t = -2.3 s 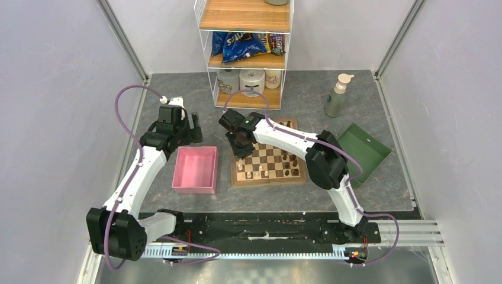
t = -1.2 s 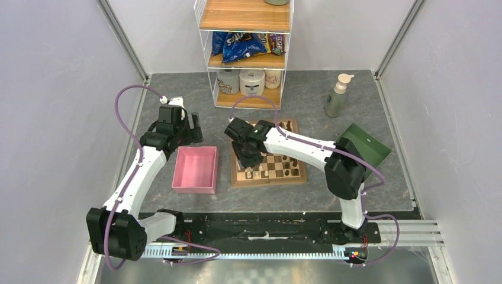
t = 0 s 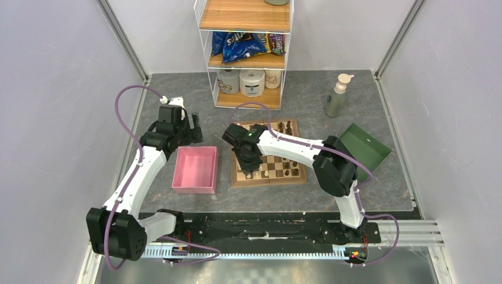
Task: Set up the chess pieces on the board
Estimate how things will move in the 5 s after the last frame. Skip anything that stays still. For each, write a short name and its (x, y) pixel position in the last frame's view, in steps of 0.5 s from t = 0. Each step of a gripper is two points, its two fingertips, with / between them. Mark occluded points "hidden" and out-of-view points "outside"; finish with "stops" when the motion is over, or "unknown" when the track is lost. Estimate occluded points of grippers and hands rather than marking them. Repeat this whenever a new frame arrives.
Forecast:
robot's right gripper: (248, 173)/(249, 173) (243, 174)/(245, 174) (240, 174)/(241, 173) (238, 171)/(245, 168) (263, 133)/(270, 131) (252, 128)/(259, 127) (246, 127)/(251, 127) stops

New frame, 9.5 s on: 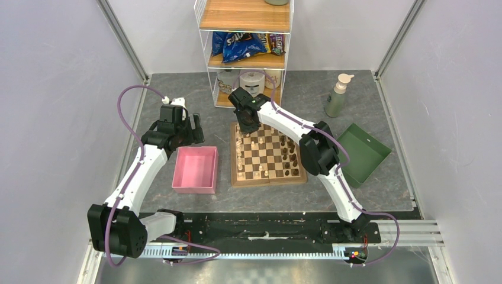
white chess pawn: (273, 130) (273, 130) (273, 130) (273, 130) (273, 130) (273, 130) (270, 131) (263, 133) (256, 134) (251, 137) (249, 139)
robot's right gripper: (246, 133)/(249, 132) (246, 134)/(252, 132) (265, 124)/(272, 123) (268, 129)/(274, 128) (270, 128)/(275, 127) (271, 127)/(275, 126) (272, 127)/(275, 127) (272, 128)/(275, 128) (265, 129)/(266, 129) (249, 134)/(250, 134) (248, 137)/(249, 137)

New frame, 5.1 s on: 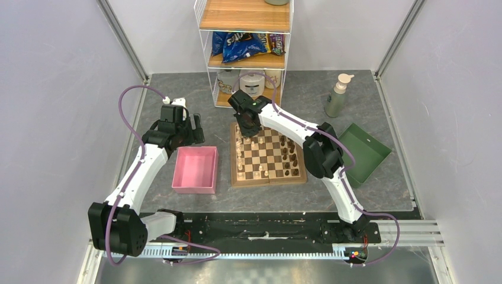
white chess pawn: (261, 140) (261, 140) (261, 140) (261, 140) (261, 140) (260, 141) (249, 145) stops
robot's right gripper: (248, 137)/(249, 137) (245, 139)/(249, 138) (248, 132)/(255, 130) (257, 134)/(263, 133) (259, 140)/(263, 139) (260, 139)/(261, 138) (248, 143)/(249, 143) (248, 146)/(249, 146) (247, 146)/(249, 145) (245, 145)/(249, 144) (247, 137)/(251, 136)

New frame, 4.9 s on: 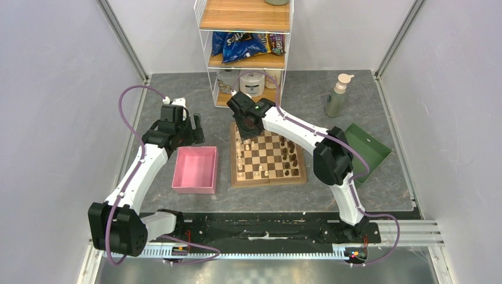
robot's right gripper: (246, 138)/(250, 137) (250, 139)/(254, 138) (252, 142)/(255, 142) (257, 146)/(258, 146) (251, 152)/(252, 152) (249, 151)/(250, 151) (246, 152)/(251, 151) (253, 152)/(258, 150) (258, 163)/(264, 162) (259, 165)/(264, 164) (259, 168)/(262, 168)

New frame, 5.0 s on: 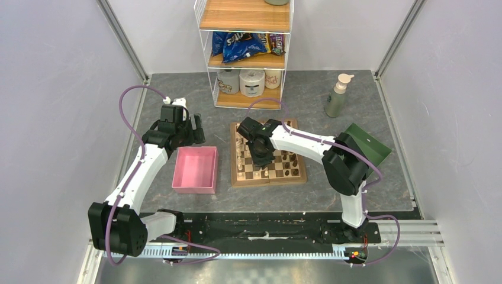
white chess pawn: (260, 167) (254, 160) (249, 161) (248, 161) (248, 161) (248, 161) hidden hidden hidden hidden hidden
white chess pawn: (256, 173) (256, 173) (256, 173) (256, 173) (256, 173) (256, 173) (254, 172) (252, 171) (250, 169) stops
robot's right gripper: (259, 168)/(262, 168) (254, 160)/(255, 160) (250, 161)/(251, 161) (248, 160)/(251, 159) (249, 160)/(256, 158) (252, 172)/(257, 170) (255, 173)/(258, 172) (253, 171)/(254, 171) (249, 167)/(250, 167) stops

